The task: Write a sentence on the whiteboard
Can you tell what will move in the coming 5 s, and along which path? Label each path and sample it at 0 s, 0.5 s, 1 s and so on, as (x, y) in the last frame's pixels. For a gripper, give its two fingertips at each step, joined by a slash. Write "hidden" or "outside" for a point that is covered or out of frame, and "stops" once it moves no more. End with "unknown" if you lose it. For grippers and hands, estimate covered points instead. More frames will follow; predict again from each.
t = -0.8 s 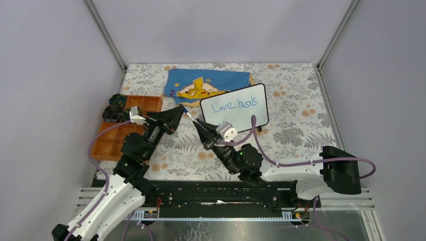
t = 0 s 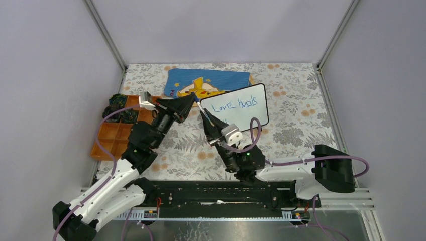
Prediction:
white marker with blue cap: (204, 113) (211, 104) (212, 105) (213, 106) (210, 112) stops
robot's left gripper: (197, 96)/(196, 96) (205, 91)/(205, 90) (206, 91)/(206, 91) (208, 91)/(207, 90) (211, 94)/(210, 93) (210, 95)/(208, 91) (204, 93)/(203, 90) (206, 92)/(206, 92) (208, 92)/(208, 92) (209, 92)/(209, 92) (209, 100)/(208, 97)
robot's right gripper: (201, 110)/(203, 109) (211, 107)/(213, 105) (212, 108)/(214, 107) (213, 108)/(215, 106) (209, 110)/(210, 109) stops

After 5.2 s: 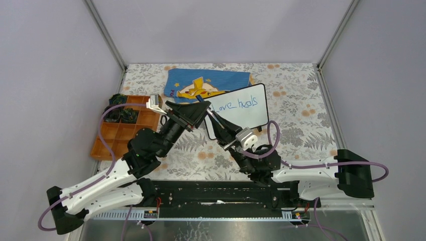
white marker with blue cap: (209, 111) (210, 113) (211, 114) (211, 115) (199, 117) (191, 136) (191, 151) (193, 155) (197, 155) (201, 154) (202, 154)
robot's left gripper: (210, 108)/(210, 102) (212, 109)/(213, 106) (213, 108)/(213, 107) (212, 108)/(212, 108) (201, 106)/(201, 106) (189, 124)/(189, 124) (191, 147)/(191, 147) (194, 149)/(194, 149) (192, 149)/(198, 148) (187, 145)/(199, 142) (177, 125)/(194, 121)
robot's right gripper: (210, 112)/(212, 111) (212, 114)/(214, 113) (212, 116)/(214, 114) (210, 121)/(216, 116) (205, 138)/(221, 117) (227, 137)/(245, 122) (229, 139)/(248, 126) (233, 138)/(253, 126) (234, 138)/(254, 126) (236, 137)/(256, 125) (227, 126)/(247, 114)

